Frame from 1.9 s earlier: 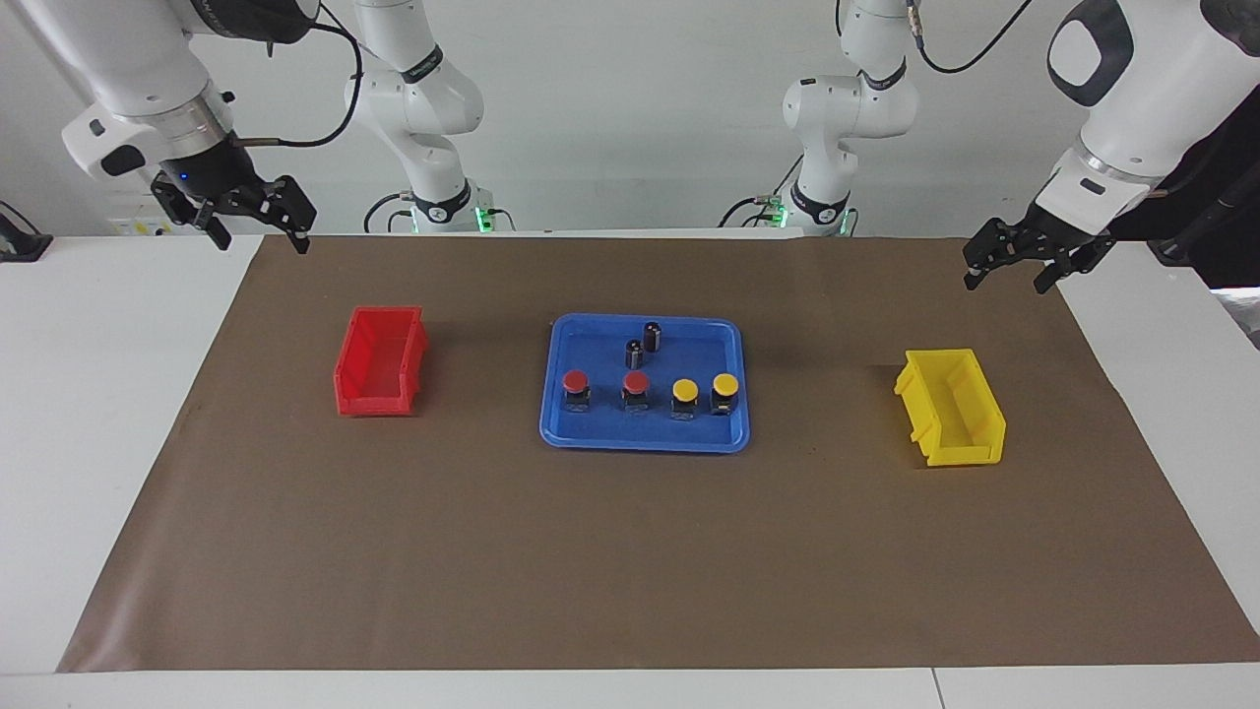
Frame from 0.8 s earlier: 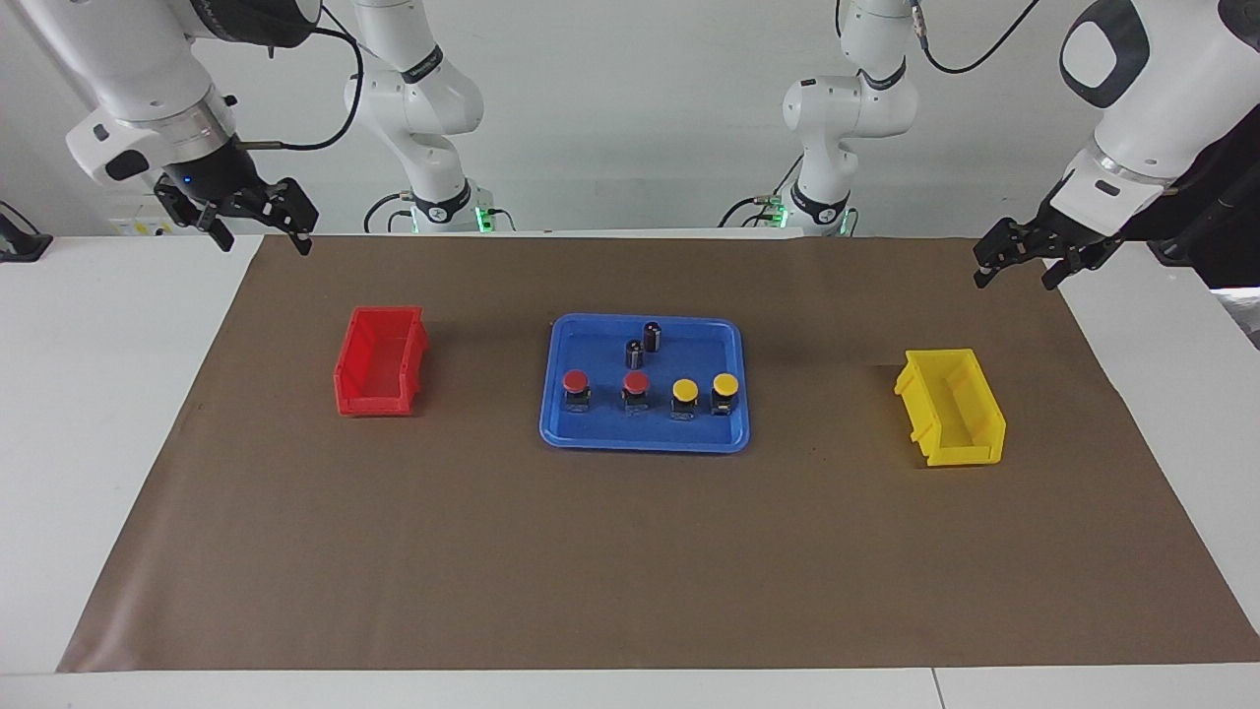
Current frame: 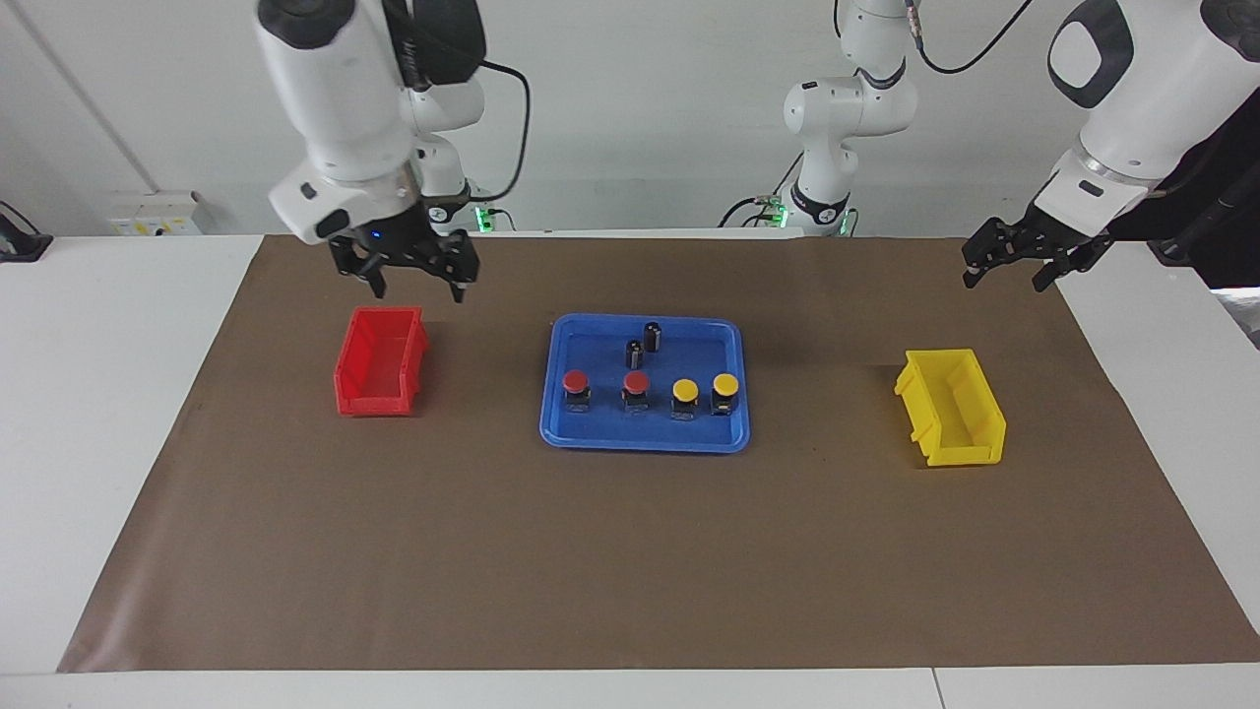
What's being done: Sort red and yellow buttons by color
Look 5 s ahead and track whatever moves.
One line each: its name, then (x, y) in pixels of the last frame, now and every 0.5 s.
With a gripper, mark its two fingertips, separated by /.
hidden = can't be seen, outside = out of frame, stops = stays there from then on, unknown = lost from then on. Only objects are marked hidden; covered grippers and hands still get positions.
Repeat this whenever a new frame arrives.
red push button: (575, 390) (575, 390) (575, 390) (575, 390) (575, 390) (575, 390) (524, 365) (428, 336) (357, 329) (367, 337) (381, 338)
robot's left gripper: (973, 283)/(1037, 285) (977, 283)/(1042, 285) (977, 283)/(1042, 285) (977, 283)/(1042, 285) (978, 283)/(1042, 285) (978, 283)/(1042, 284) (978, 283)/(1042, 284) (977, 284)/(1041, 286) (930, 302)/(993, 304) (797, 337)/(856, 333) (707, 370)/(760, 364)
robot's right gripper: (385, 294)/(457, 298) (535, 380)/(594, 383) (543, 387)/(596, 390) (548, 391)/(592, 393) (555, 390)/(593, 391) (558, 389)/(590, 390) (552, 374)/(577, 374) (372, 322)/(400, 320) (336, 330)/(361, 328) (350, 336)/(375, 333) (368, 338)/(391, 335)

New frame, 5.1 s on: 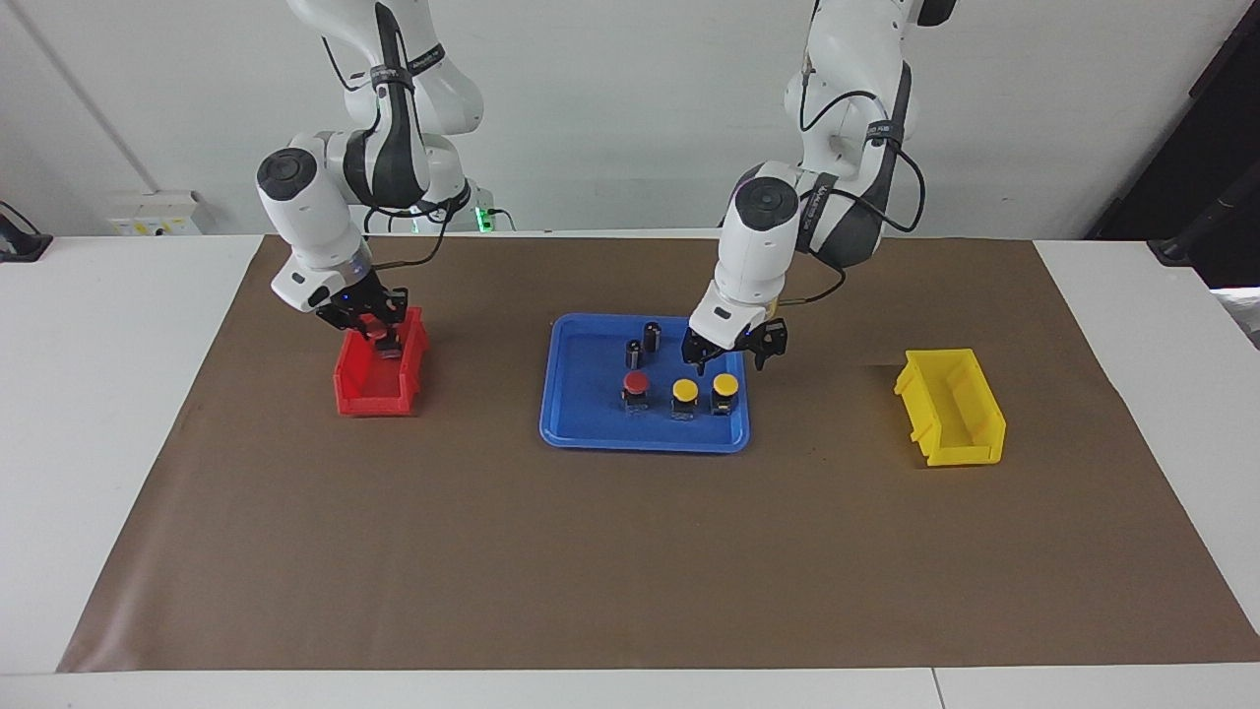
yellow push button: (724, 394) (724, 394) (724, 394) (727, 389) (791, 378) (933, 363) (961, 369) (955, 379) (953, 388) stops
robot's left gripper: (701, 373)/(755, 368) (704, 384)/(752, 379) (707, 389)/(747, 385) (713, 391)/(736, 388) (754, 339)/(778, 334) (936, 348)/(961, 343) (958, 363)/(981, 358) (946, 376)/(969, 371) (946, 383)/(967, 378) stops
robot's right gripper: (369, 338)/(392, 335) (372, 339)/(395, 336) (364, 338)/(400, 334) (348, 333)/(387, 328) (354, 305)/(411, 299) (505, 320)/(567, 318) (608, 378)/(663, 378) (610, 387)/(655, 386) (614, 394)/(653, 393) stops

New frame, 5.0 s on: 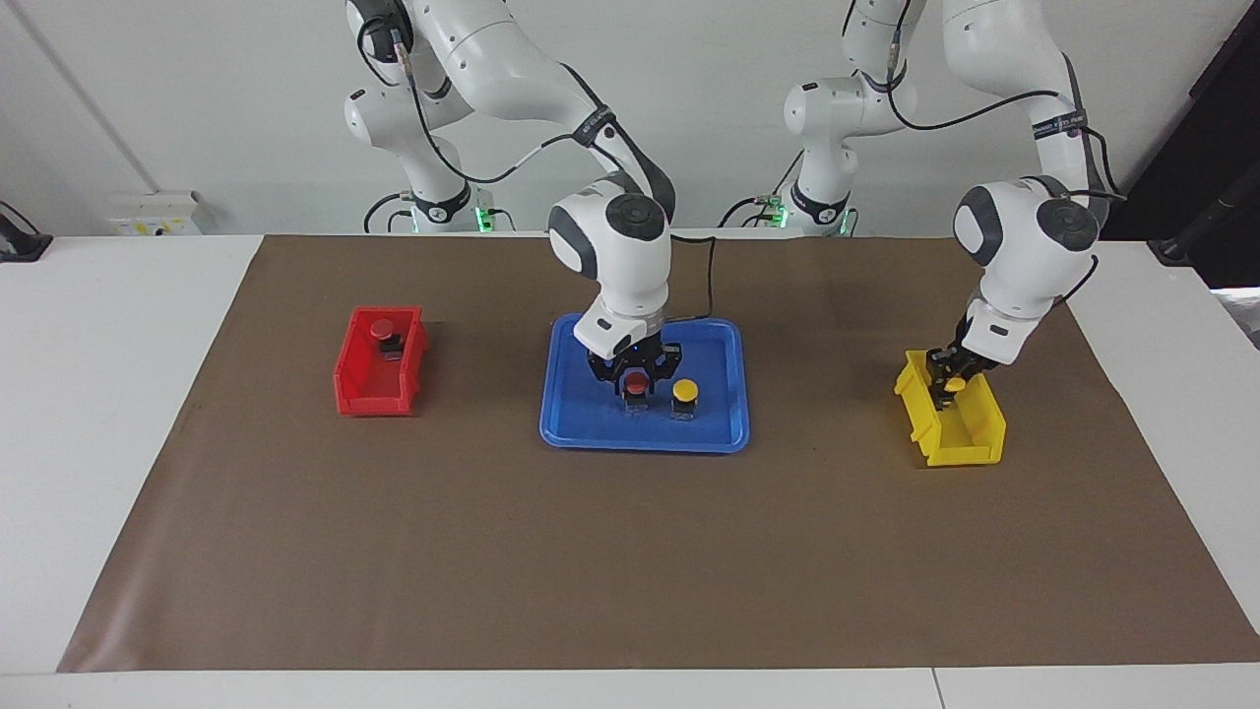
red push button: (634, 390) (634, 390) (614, 385) (426, 348) (359, 355) (369, 365) (375, 368) stops
yellow push button: (683, 398) (683, 398) (683, 398) (683, 398) (683, 398) (683, 398) (683, 398) (684, 397) (690, 395) (798, 405) (902, 416)
robot's left gripper: (939, 388)/(960, 383) (939, 387)/(978, 378) (959, 378)/(1012, 366) (961, 375)/(1015, 363) (803, 369)/(859, 363) (695, 360)/(750, 358) (656, 389)/(708, 385) (664, 400)/(702, 396) (674, 397)/(697, 394) (757, 389)/(781, 381) (940, 414)/(965, 407)
robot's right gripper: (618, 392)/(650, 392) (622, 393)/(646, 392) (603, 388)/(628, 387) (410, 344)/(439, 342) (333, 351)/(360, 349) (354, 364)/(380, 361) (358, 369)/(383, 366) (365, 373)/(390, 370) (365, 374)/(390, 371) (358, 371)/(391, 368) (319, 348)/(380, 340)

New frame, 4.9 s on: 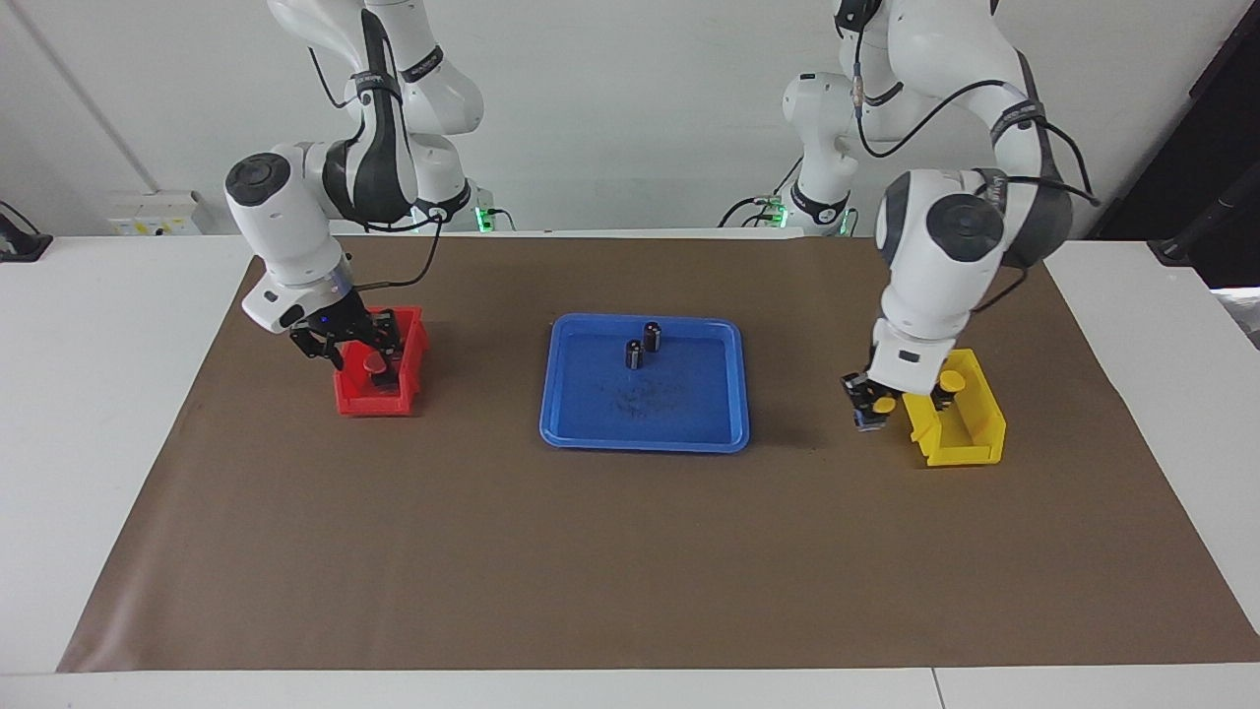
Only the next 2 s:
yellow push button: (874, 414) (980, 423) (981, 427) (970, 429) (963, 429)
robot's left gripper: (902, 413)/(927, 405) (985, 418)/(1011, 412) (978, 420)/(1003, 417) (964, 424)/(989, 421) (954, 426)/(979, 424)
robot's right gripper: (334, 362)/(384, 357) (277, 278)/(347, 271) (222, 227)/(296, 225) (225, 231)/(298, 233) (223, 234)/(295, 235)

